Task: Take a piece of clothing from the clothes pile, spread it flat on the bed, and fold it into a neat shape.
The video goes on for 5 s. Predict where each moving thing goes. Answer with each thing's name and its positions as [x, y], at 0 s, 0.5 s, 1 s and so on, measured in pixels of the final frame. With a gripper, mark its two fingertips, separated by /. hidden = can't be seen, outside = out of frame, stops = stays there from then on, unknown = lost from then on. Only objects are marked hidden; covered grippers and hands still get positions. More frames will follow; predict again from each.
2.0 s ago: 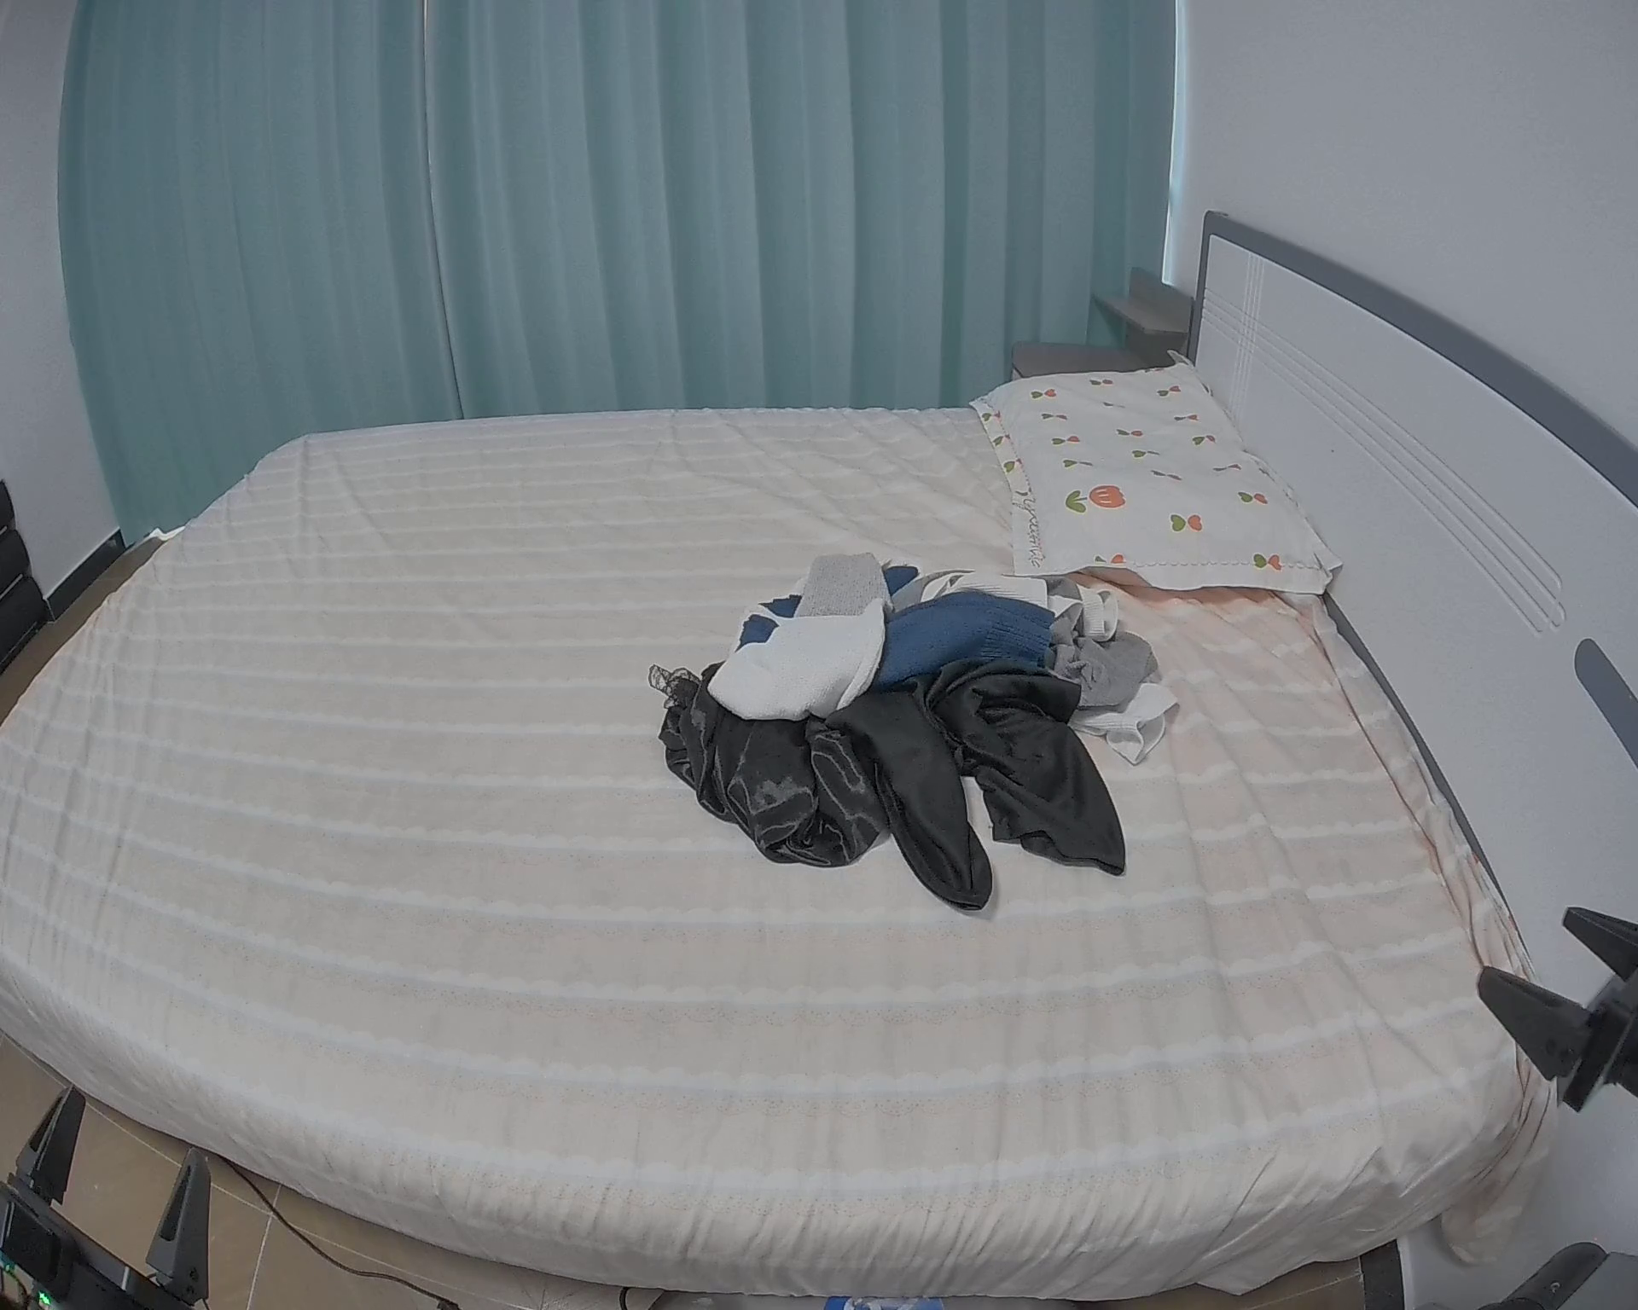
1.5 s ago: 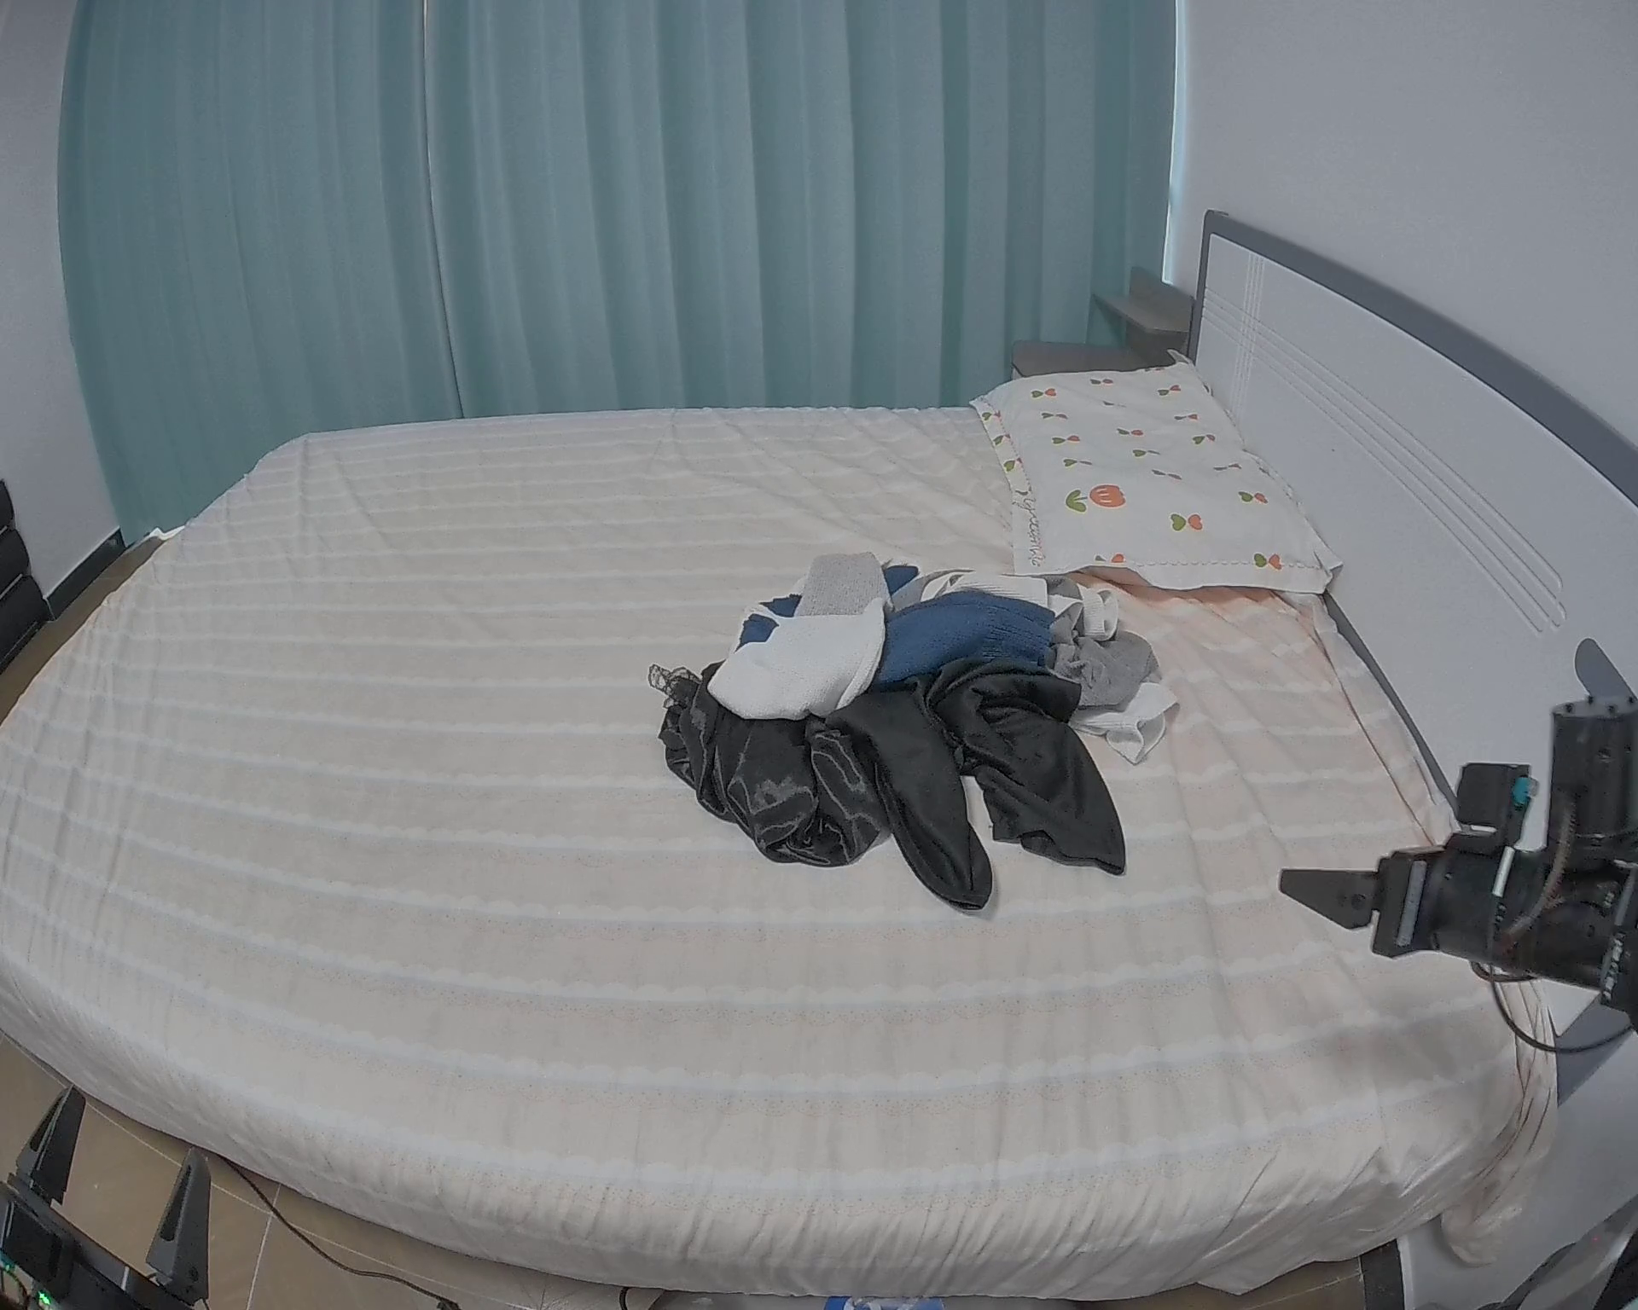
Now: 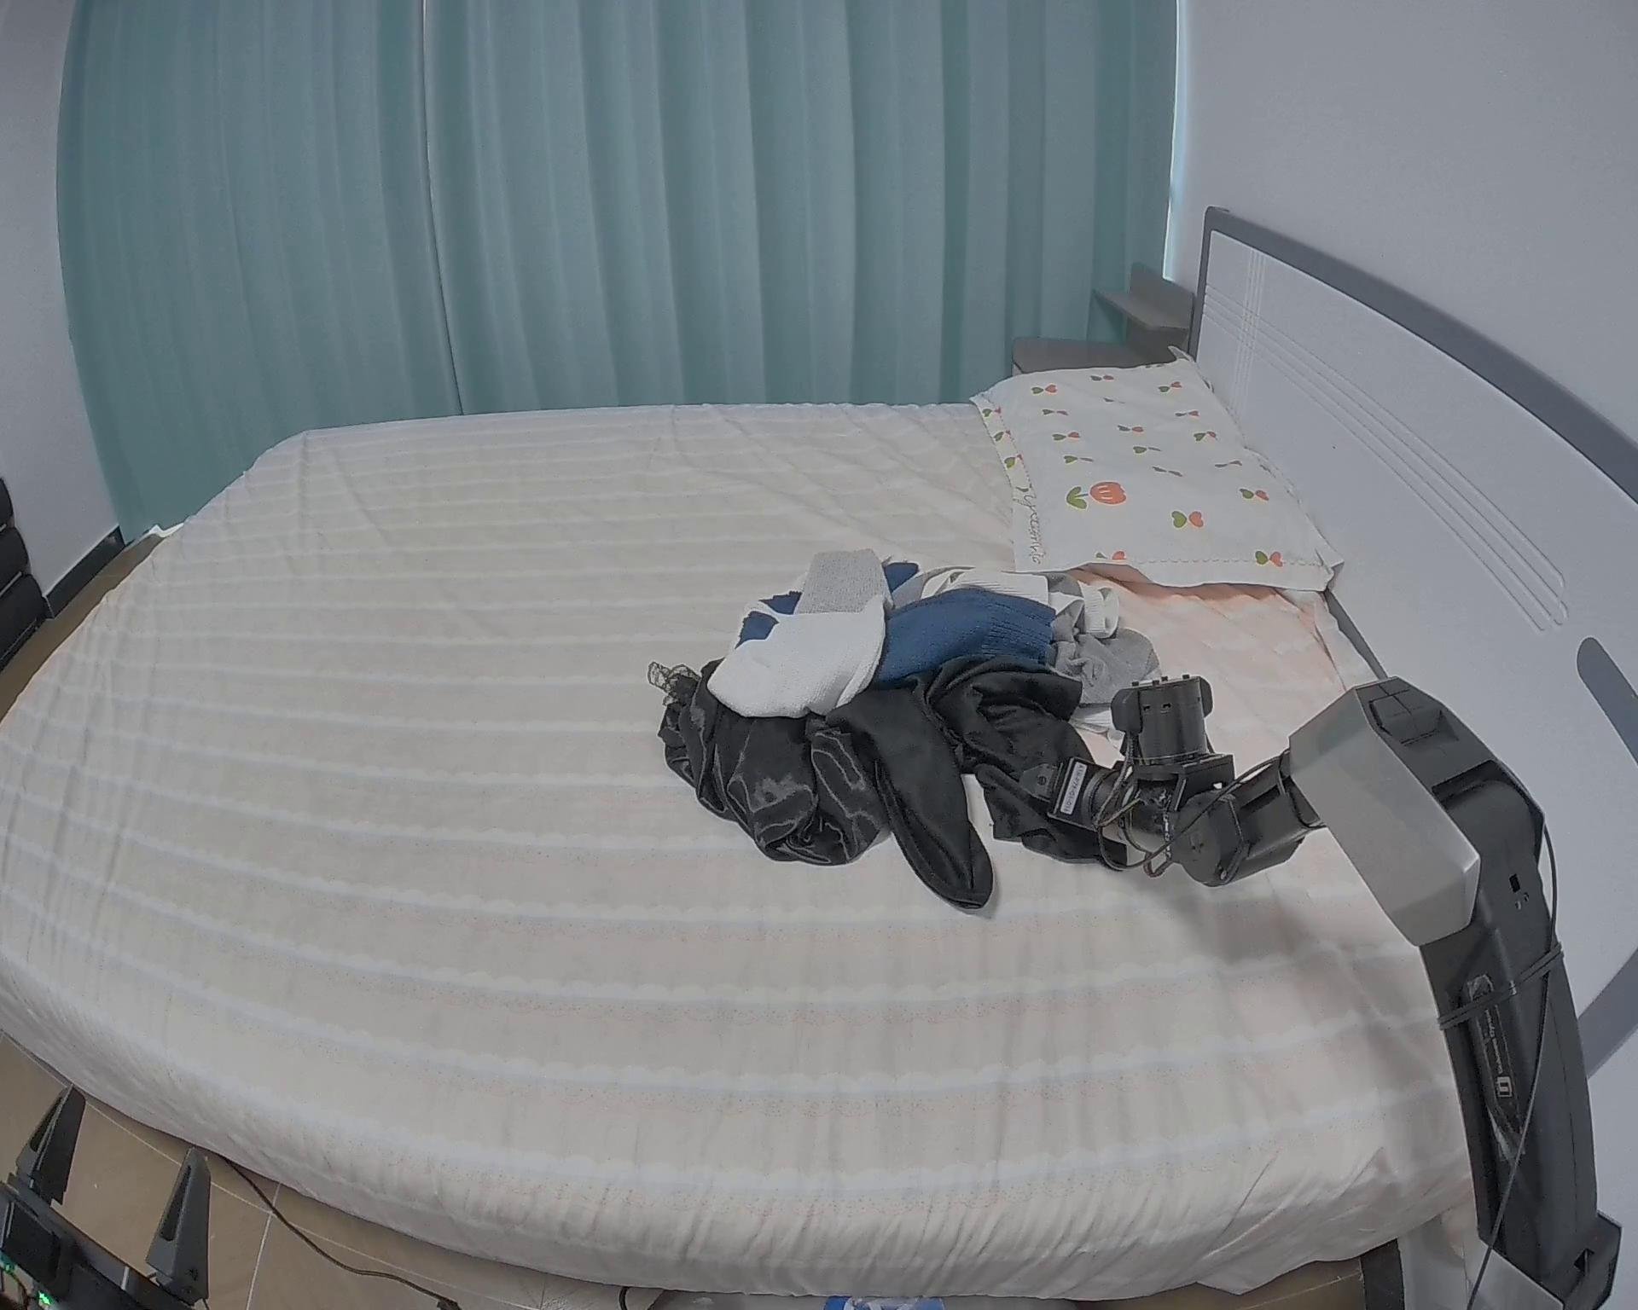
black garment: [983, 768] [983, 768] [984, 774] [1019, 834] [1070, 885] [1084, 902] [1087, 905] stops
robot's left gripper: [78, 1092]/[195, 1154] [79, 1093]/[195, 1154] [78, 1093]/[195, 1154] [79, 1093]/[195, 1154] [79, 1090]/[200, 1158] [41, 951]/[145, 1035] [261, 818]/[377, 846] [586, 779]/[713, 757] [838, 838]/[943, 797] [870, 886]/[965, 842] [889, 884]/[978, 838]
robot's right gripper: [1032, 771]/[1117, 801] [1066, 782]/[1076, 786] [1098, 847]/[1102, 849] [1158, 943]/[1163, 945] [1240, 990]/[1244, 992] [1252, 1004]/[1256, 1007] [1262, 1010]/[1265, 1013] [1267, 1019]/[1270, 1022] stops

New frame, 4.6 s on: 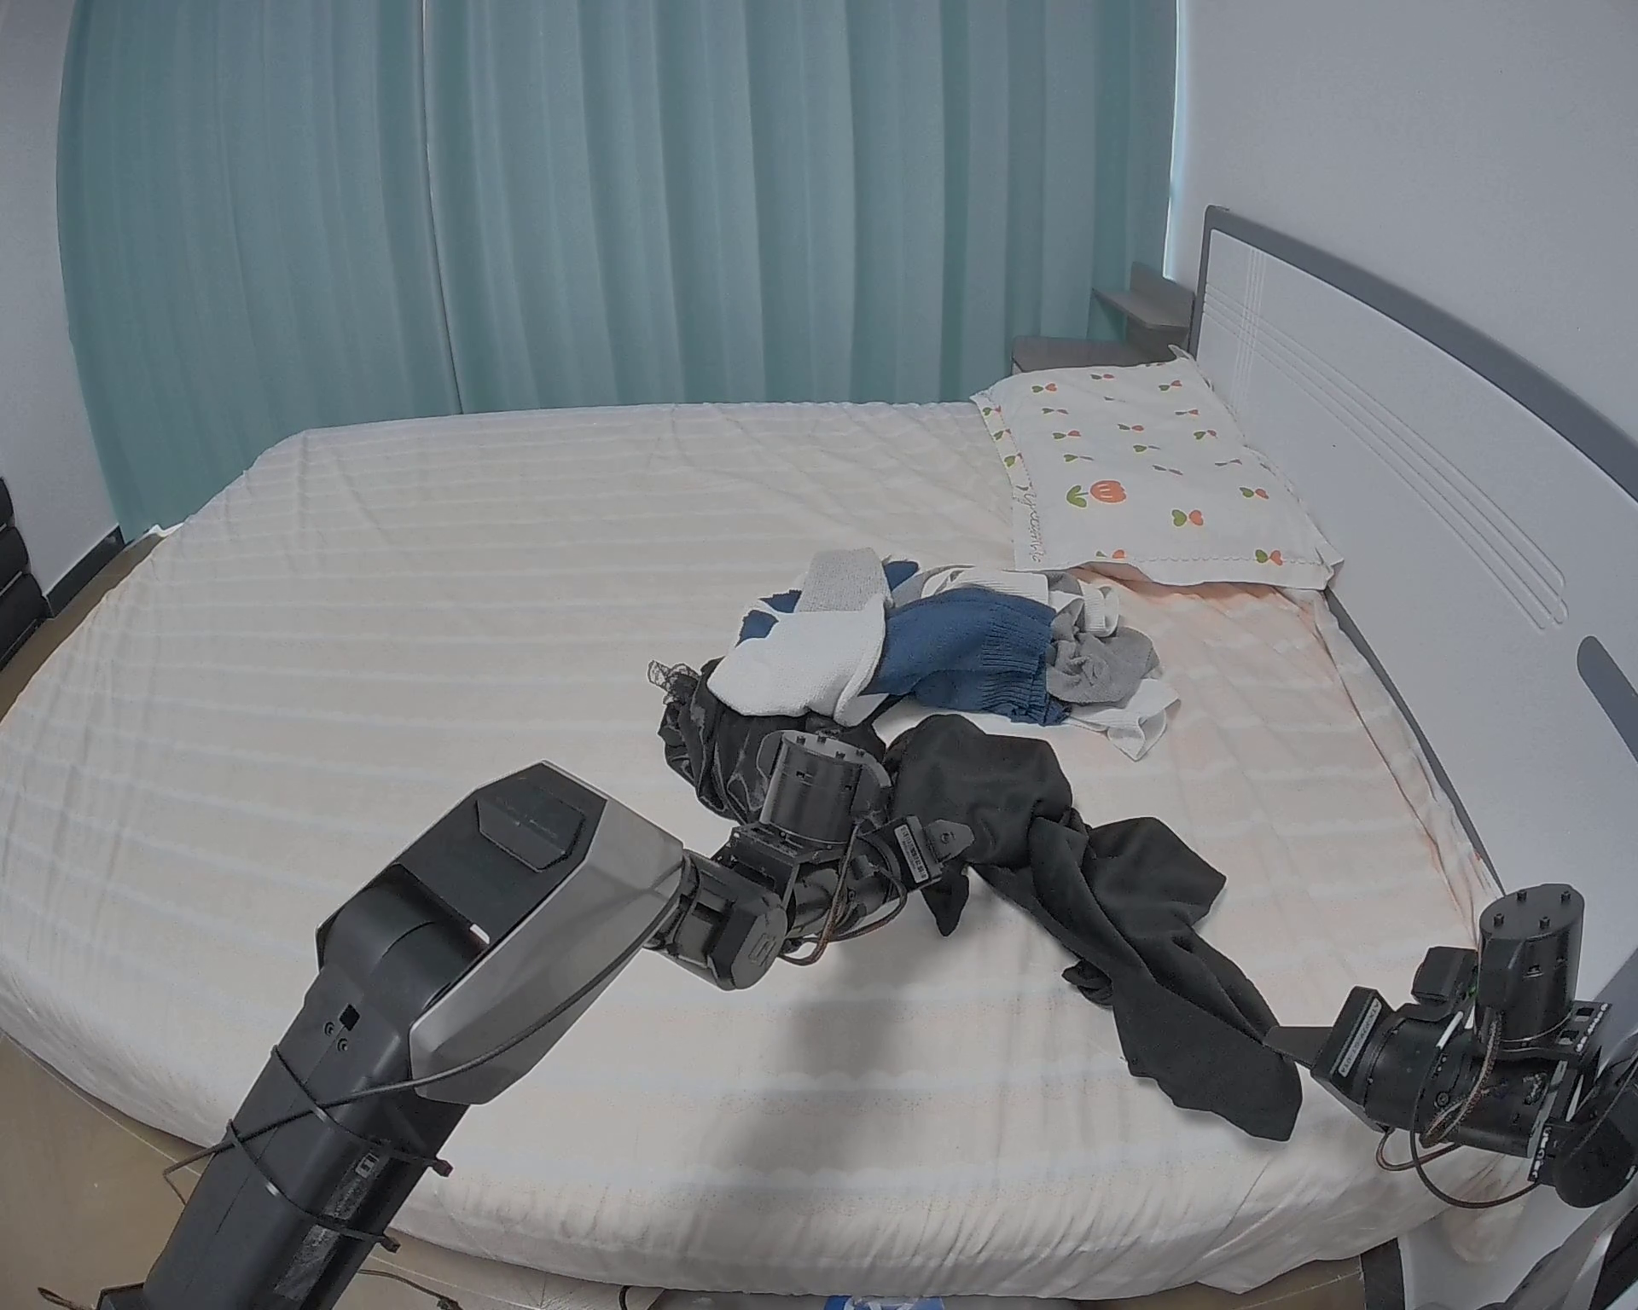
black garment: [1093, 913] [1093, 913] [1093, 914] [1094, 915] [1095, 915] [1095, 916] [1095, 916] [1095, 917] [1092, 919] [1073, 921] [1019, 934]
robot's left gripper: [870, 879]/[964, 834] [896, 886]/[983, 840] [934, 871]/[945, 865] [908, 885]/[913, 882] [906, 807]/[911, 802] [885, 865]/[963, 796] [893, 870]/[968, 803] [900, 866]/[960, 811] [919, 862]/[924, 859] [853, 852]/[857, 848] [781, 855]/[786, 850]
robot's right gripper: [1274, 1029]/[1277, 1032] [1271, 1030]/[1274, 1034] [1268, 1028]/[1271, 1031] [1271, 1024]/[1274, 1027] [1270, 1022]/[1273, 1025] [1269, 1022]/[1272, 1025] [1269, 1022]/[1272, 1025] [1265, 1024]/[1269, 1027] [1264, 1025]/[1267, 1028] [1260, 1027]/[1263, 1030] [1234, 955]/[1237, 958]

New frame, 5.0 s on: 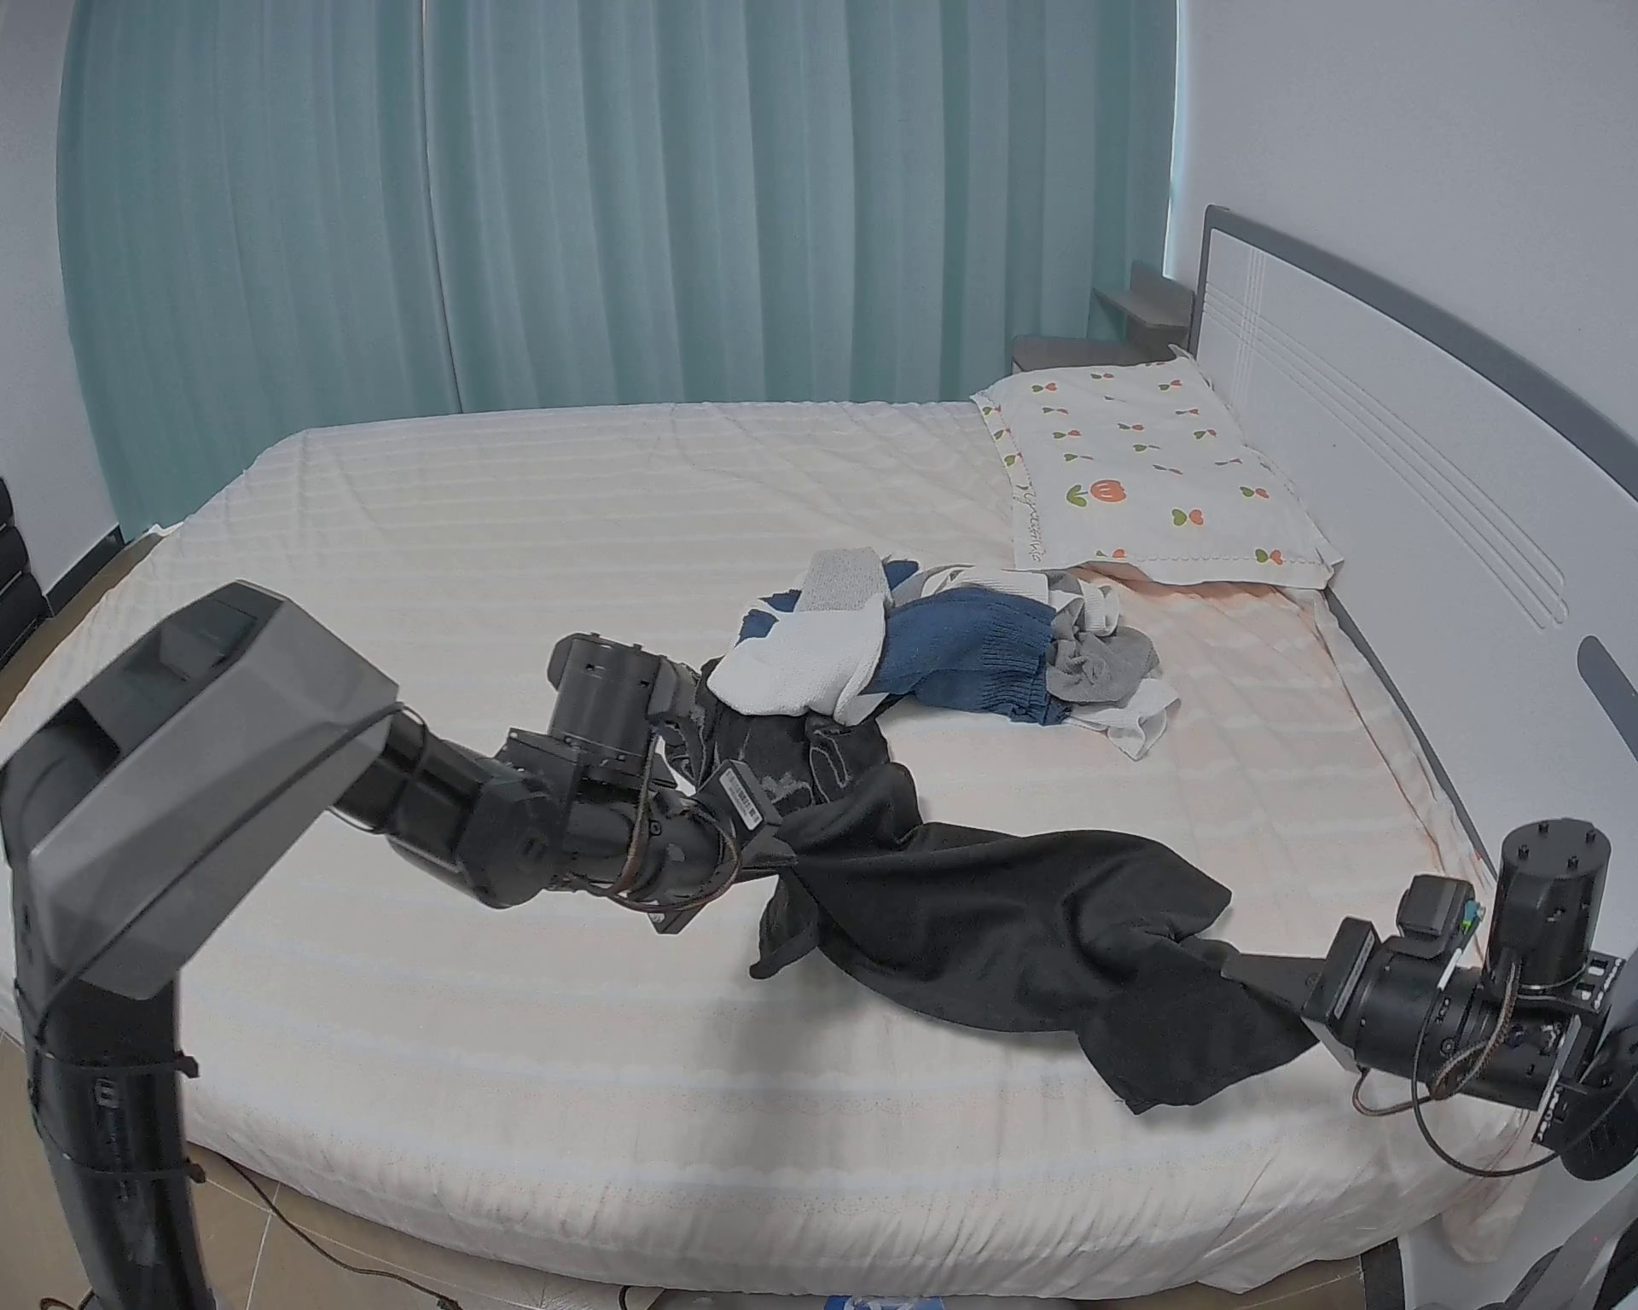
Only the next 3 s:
black garment: [1019, 934] [952, 885] [918, 933] [896, 946] [886, 939] [901, 939] [901, 944]
robot's left gripper: [781, 855]/[786, 850] [706, 820]/[710, 814] [705, 814]/[708, 807] [725, 879]/[729, 872] [710, 869]/[713, 861] [699, 859]/[702, 852] [689, 855]/[692, 847]
robot's right gripper: [1234, 955]/[1237, 958] [1172, 659]/[1174, 664] [1096, 766]/[1099, 770] [1057, 879]/[1060, 882] [1057, 884]/[1059, 887] [1069, 850]/[1072, 853] [1077, 838]/[1080, 841]

